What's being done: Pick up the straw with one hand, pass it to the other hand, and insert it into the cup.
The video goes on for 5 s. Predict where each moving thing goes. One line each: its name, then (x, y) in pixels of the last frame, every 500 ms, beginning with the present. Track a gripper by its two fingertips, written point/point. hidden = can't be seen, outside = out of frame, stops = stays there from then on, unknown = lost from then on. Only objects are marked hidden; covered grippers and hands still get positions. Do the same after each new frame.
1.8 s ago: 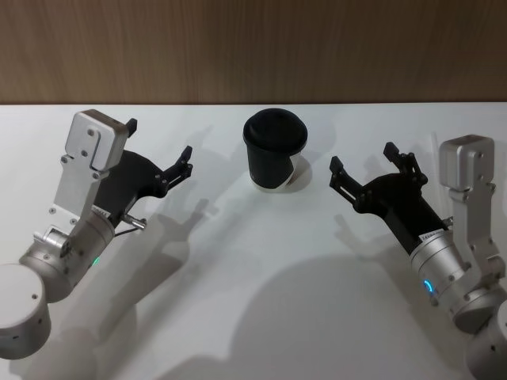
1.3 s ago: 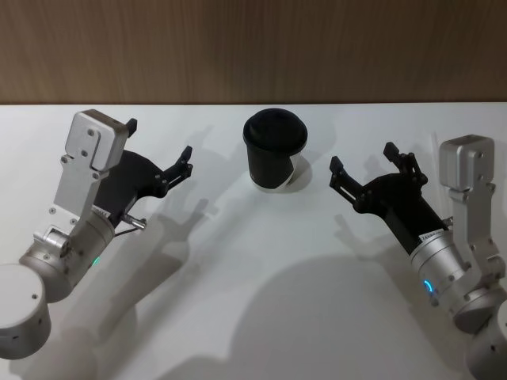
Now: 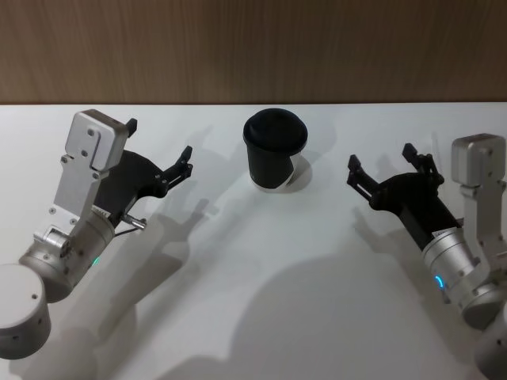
robot's right gripper: (357, 159)/(410, 147) (396, 163)/(449, 157) (421, 172)/(475, 169) (423, 181)/(475, 178) (419, 190)/(470, 187) (417, 194)/(467, 191) (416, 197)/(464, 194) (421, 197)/(458, 194) (424, 198)/(455, 195) (426, 198)/(453, 196) (429, 198)/(451, 197)

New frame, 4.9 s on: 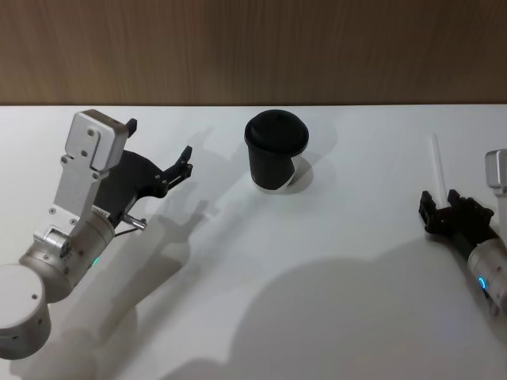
translucent white straw: (439, 174) (439, 174) (438, 174) (436, 174) (431, 173) (427, 172) (426, 151) (416, 134) (396, 125) (362, 128) (342, 134)
robot's right gripper: (429, 198)/(451, 197) (431, 199)/(449, 197) (433, 199)/(447, 198) (436, 199)/(445, 198) (438, 199)/(444, 199) (440, 200)/(442, 199) (439, 186)/(442, 186) (439, 160)/(442, 159) (422, 155)/(424, 154) (390, 164)/(392, 162) (376, 168)/(377, 166)

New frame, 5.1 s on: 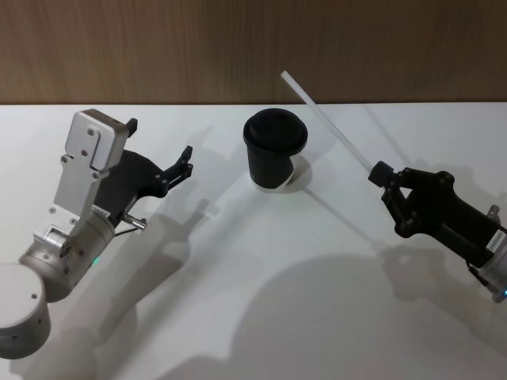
robot's left gripper: (135, 121)/(188, 149) (154, 118)/(204, 147) (184, 115)/(231, 146) (216, 116)/(256, 146) (256, 117)/(286, 138) (279, 111)/(305, 121) (294, 109)/(321, 112) (309, 103)/(333, 106) (319, 101)/(333, 102) (322, 102)/(326, 103) (322, 103)/(324, 103)

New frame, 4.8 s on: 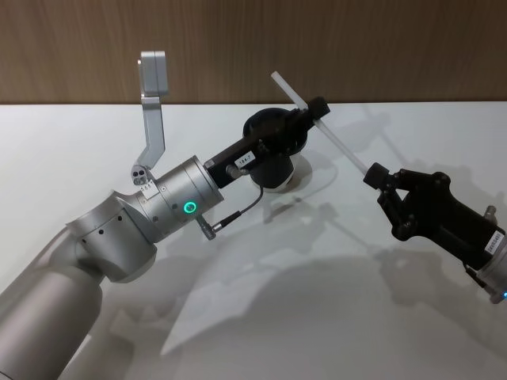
translucent white straw: (331, 135) (330, 136) (337, 136) (331, 114) (321, 86) (309, 63) (295, 47) (285, 40) (280, 39) stops
robot's left gripper: (322, 103)/(324, 103) (322, 103)/(323, 103) (328, 100)/(330, 100) (331, 84)/(333, 85) (326, 49)/(327, 50) (311, 28)/(313, 30) (299, 13)/(301, 15) (293, 8)/(295, 10) (290, 10)/(292, 12) stops
robot's right gripper: (369, 171)/(371, 169) (365, 172)/(372, 165) (354, 180)/(378, 155) (349, 188)/(385, 149) stops

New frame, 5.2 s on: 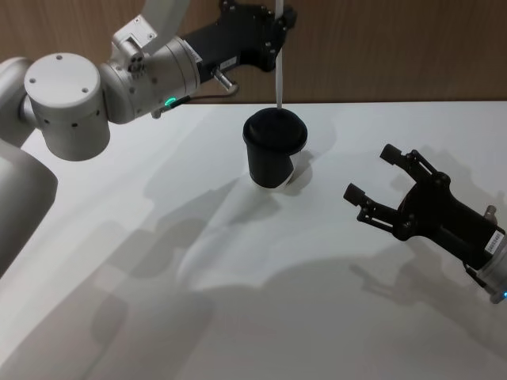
translucent white straw: (279, 40) (280, 36) (280, 36) (281, 38) (283, 42) (284, 47) (283, 52) (283, 63) (280, 75) (282, 88) (285, 100)
robot's left gripper: (290, 11)/(292, 13) (292, 6)/(293, 8) (292, 6)/(294, 8) (292, 8)/(294, 10) (294, 11)/(296, 13) (295, 17)/(297, 18) (294, 21)/(296, 22) (294, 30)/(295, 32) (290, 41)/(292, 43) (286, 42)/(295, 49) (277, 35)/(306, 58)

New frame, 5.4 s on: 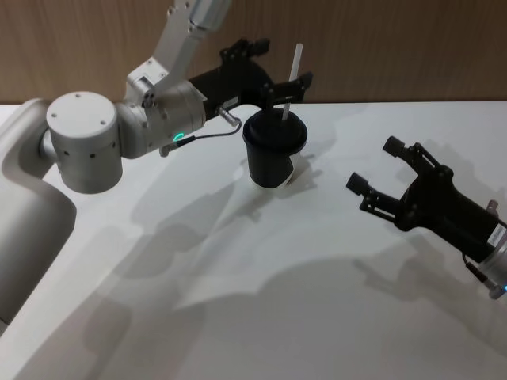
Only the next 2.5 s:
robot's left gripper: (268, 42)/(309, 76) (262, 60)/(303, 92) (261, 72)/(302, 101) (252, 85)/(295, 108) (244, 93)/(287, 114) (242, 96)/(285, 117)
robot's right gripper: (351, 177)/(388, 141) (364, 150)/(401, 128) (358, 143)/(402, 125) (343, 128)/(392, 104) (332, 121)/(382, 93) (328, 120)/(377, 90)

